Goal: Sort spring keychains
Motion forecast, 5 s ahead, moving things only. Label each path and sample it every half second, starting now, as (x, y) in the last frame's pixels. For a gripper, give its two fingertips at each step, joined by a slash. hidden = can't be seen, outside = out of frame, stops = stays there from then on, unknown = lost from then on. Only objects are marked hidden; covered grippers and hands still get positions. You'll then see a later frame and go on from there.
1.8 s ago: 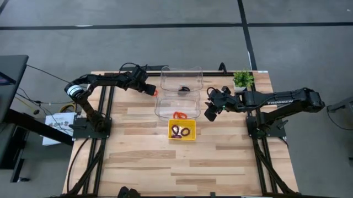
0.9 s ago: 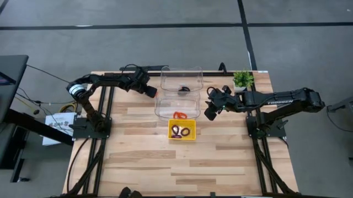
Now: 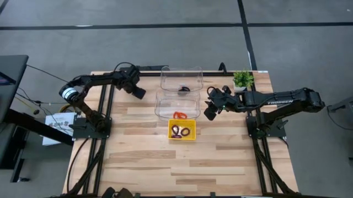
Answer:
orange spring keychain: hidden hidden hidden (148, 75) (158, 86) (167, 97) (170, 113) (170, 115) stops
robot's left gripper: (135, 91)/(137, 93) (136, 93)/(137, 93) (136, 82)/(136, 82) (147, 70)/(148, 70) (166, 97)/(166, 97) (167, 95)/(167, 95) (167, 93)/(167, 95) (161, 84)/(161, 86) (140, 81)/(140, 83) (143, 96)/(143, 97) (148, 105)/(148, 107)
robot's right gripper: (205, 102)/(208, 99) (205, 103)/(207, 100) (205, 103)/(207, 100) (205, 103)/(207, 100) (205, 103)/(207, 100) (205, 103)/(207, 100) (205, 103)/(207, 100) (212, 107)/(214, 103) (205, 109)/(206, 106) (223, 99)/(224, 95) (231, 108)/(231, 103)

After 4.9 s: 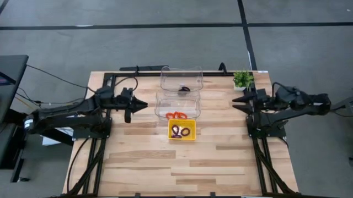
robot's left gripper: (147, 104)/(147, 105) (148, 109)/(148, 110) (143, 107)/(143, 109) (136, 108)/(135, 110) (134, 109)/(134, 110) (134, 107)/(134, 109) (129, 106)/(129, 108) (131, 105)/(131, 107) (137, 109)/(137, 110) stops
robot's right gripper: (232, 105)/(232, 101) (224, 116)/(223, 113) (223, 117)/(222, 113) (223, 117)/(222, 113) (222, 118)/(222, 114) (222, 118)/(222, 114) (222, 117)/(221, 113) (222, 117)/(221, 113) (222, 118)/(221, 115) stops

